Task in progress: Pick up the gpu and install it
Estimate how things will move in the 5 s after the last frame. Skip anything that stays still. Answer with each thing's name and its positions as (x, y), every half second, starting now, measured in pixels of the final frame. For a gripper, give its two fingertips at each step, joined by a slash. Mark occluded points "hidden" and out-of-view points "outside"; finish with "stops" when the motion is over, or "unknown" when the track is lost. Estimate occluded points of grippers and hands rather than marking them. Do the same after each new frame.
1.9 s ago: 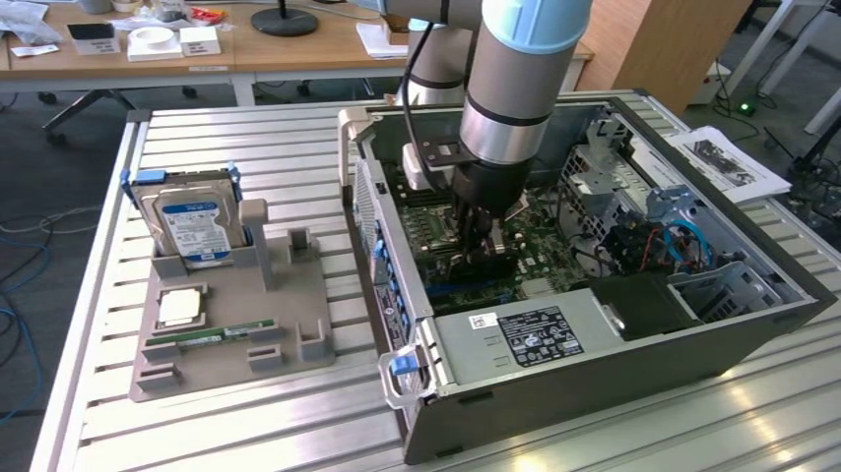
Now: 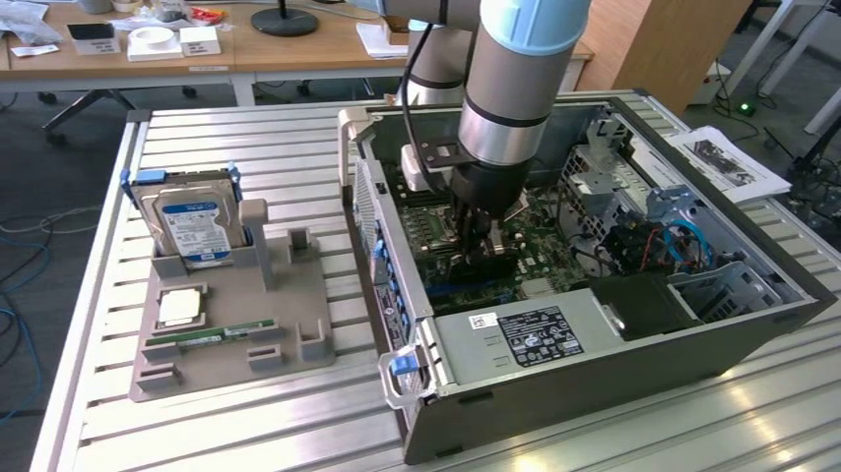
gripper: (461, 259)/(465, 270) (461, 260)/(465, 270) (461, 260)/(465, 270) (461, 260)/(465, 270) (461, 260)/(465, 270) (460, 259)/(465, 271) (459, 253)/(467, 276) (457, 247)/(470, 280) (458, 241)/(472, 275) (461, 230)/(475, 264) (464, 218)/(478, 252)

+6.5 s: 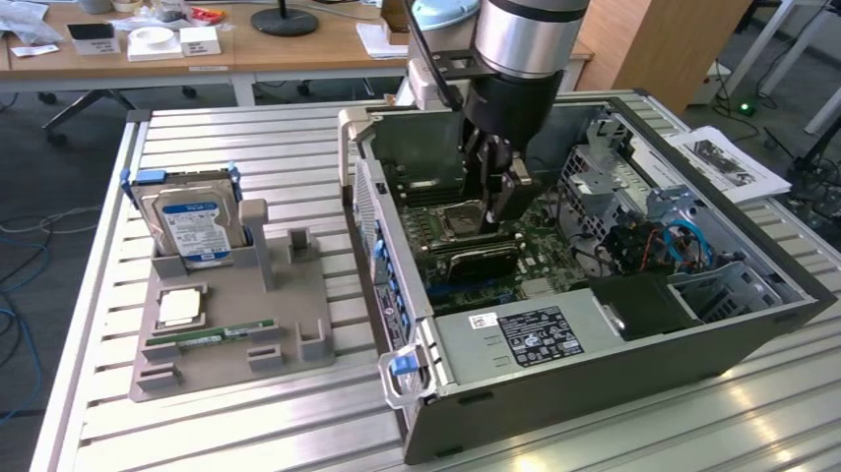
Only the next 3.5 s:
gripper: (470, 196)/(485, 231) (470, 196)/(485, 231) (470, 196)/(485, 231) (471, 200)/(484, 229) (473, 207)/(481, 224) (476, 214)/(477, 216) stops

